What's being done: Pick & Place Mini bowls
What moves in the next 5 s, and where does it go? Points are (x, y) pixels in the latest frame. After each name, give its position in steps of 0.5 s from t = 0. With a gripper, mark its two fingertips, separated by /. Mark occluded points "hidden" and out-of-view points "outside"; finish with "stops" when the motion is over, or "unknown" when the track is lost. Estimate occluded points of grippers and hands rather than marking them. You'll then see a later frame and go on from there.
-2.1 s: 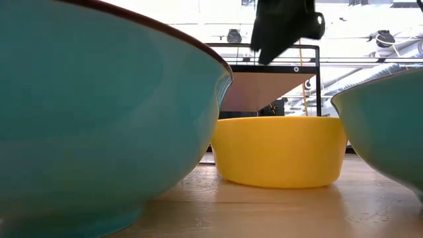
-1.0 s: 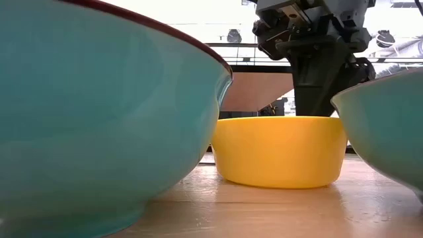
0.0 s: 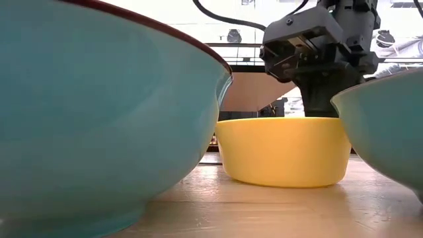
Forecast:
yellow bowl: (284, 151) (284, 151) (298, 152) (297, 143) (284, 79) (275, 25) (249, 7) (222, 2) (203, 2) (185, 3) (183, 4)
teal bowl with patterned interior: (413, 132) (413, 132) (419, 127) stops
right gripper: (332, 159)/(317, 157) (329, 159)/(317, 157) (328, 157)/(320, 156) (319, 147)/(312, 145) (302, 91)/(296, 89) (292, 40)/(286, 37) (262, 11)/(257, 10) (234, 3)/(229, 2) (219, 7)/(215, 5) (204, 11)/(201, 8) (199, 10)/(197, 7)

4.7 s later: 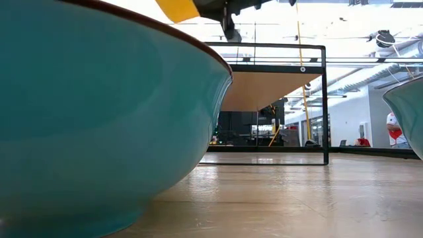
yellow bowl: (177, 3) (187, 4) (218, 33) (225, 56) (229, 66) (231, 68) hidden hidden hidden hidden hidden
right gripper: (198, 13)/(196, 9) (199, 9)/(198, 5) (234, 36)/(231, 33) (241, 58)/(238, 56) (245, 68)/(242, 66) (248, 70)/(244, 68) (252, 70)/(244, 68) (241, 60)/(235, 57) (229, 58)/(224, 54) (231, 65)/(224, 61) (233, 67)/(225, 65)

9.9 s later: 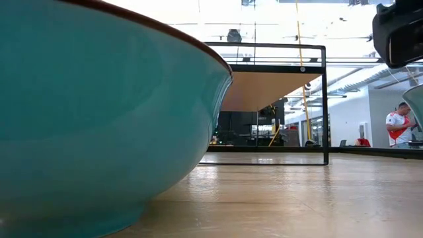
teal bowl with patterned interior: (422, 114) hidden hidden hidden (202, 3) (199, 5) (196, 7) (189, 7) (183, 5) (201, 5) (218, 5)
right gripper: outside outside outside outside (215, 2)/(213, 0) (212, 4)/(210, 1) (209, 7)/(207, 2) (207, 13)/(210, 1) (214, 25)/(226, 2) (251, 30)/(258, 14) (288, 34)/(290, 26)
left gripper: outside outside outside outside (153, 1)/(152, 0) (165, 2)/(163, 0) (177, 2)/(174, 0) (178, 2)/(176, 0) (171, 0)/(168, 1) (186, 3)/(183, 4) (201, 5)/(198, 7)

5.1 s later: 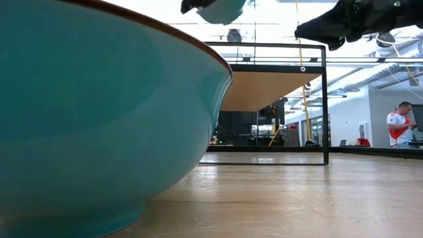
teal bowl with patterned interior: (222, 5) (233, 17) (241, 38) (241, 54) (239, 55) (243, 59) stops
right gripper: (295, 35)/(297, 28) (319, 23)/(320, 17) (333, 17)/(333, 12) (332, 18)/(333, 13) (332, 18)/(333, 13) (332, 19)/(333, 15) (332, 19)/(333, 15) (332, 20)/(333, 15) (334, 21)/(335, 17) (341, 23)/(342, 18) (349, 24)/(350, 20)
left gripper: (204, 6)/(201, 8) (212, 23)/(208, 25) (218, 43)/(215, 45) (221, 55)/(217, 57) (220, 56)/(216, 58) (225, 56)/(212, 58) (225, 53)/(210, 55) (226, 44)/(207, 46) (227, 38)/(210, 43) outside outside

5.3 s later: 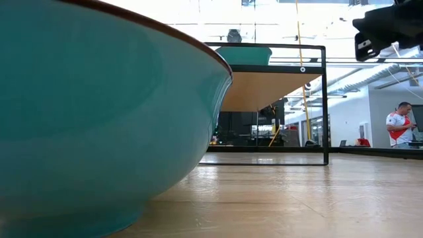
right gripper: (353, 24)/(354, 20) (382, 8)/(404, 2) (392, 4)/(417, 0) (384, 1)/(409, 0) (365, 3)/(383, 0) (360, 5)/(376, 0) stops
left gripper: outside outside outside outside (116, 83)/(89, 83) (126, 109)/(100, 109) (127, 118)/(101, 118) (120, 124)/(94, 124) (107, 135)/(82, 135) (90, 139)/(68, 139) (76, 139)/(56, 139)

